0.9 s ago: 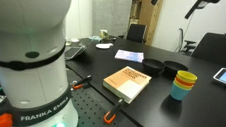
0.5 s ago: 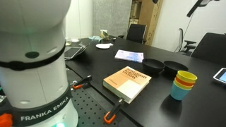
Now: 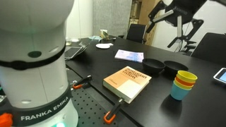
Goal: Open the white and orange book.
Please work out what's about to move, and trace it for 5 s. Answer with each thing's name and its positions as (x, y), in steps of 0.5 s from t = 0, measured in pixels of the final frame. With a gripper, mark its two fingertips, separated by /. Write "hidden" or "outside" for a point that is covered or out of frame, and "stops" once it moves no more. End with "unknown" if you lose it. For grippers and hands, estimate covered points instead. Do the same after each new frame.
white and orange book: (127, 84) (127, 84) (127, 84) (127, 84) (127, 84) (127, 84) (127, 83) (126, 83) (125, 83) (123, 81) (121, 78)
gripper: (169, 47)/(149, 33) (161, 73)/(147, 60) (158, 88)/(147, 73) (151, 91)/(141, 77) (145, 92)/(136, 78) (145, 90)/(136, 77) (144, 87)/(136, 77) (143, 85)/(139, 81) (144, 79)/(142, 77) (140, 70)/(139, 69) (129, 60)/(127, 59)

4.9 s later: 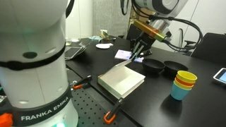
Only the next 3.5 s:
white and orange book: (121, 79) (119, 76) (111, 74) (106, 72) (106, 73) (104, 73) (101, 72) (99, 72)
gripper: (133, 62)/(131, 60) (117, 57)/(116, 56) (105, 53)/(103, 52) (98, 51)/(96, 49) (91, 51)/(86, 47) (86, 47)/(73, 34) (107, 52)/(96, 40) (113, 60)/(102, 48)

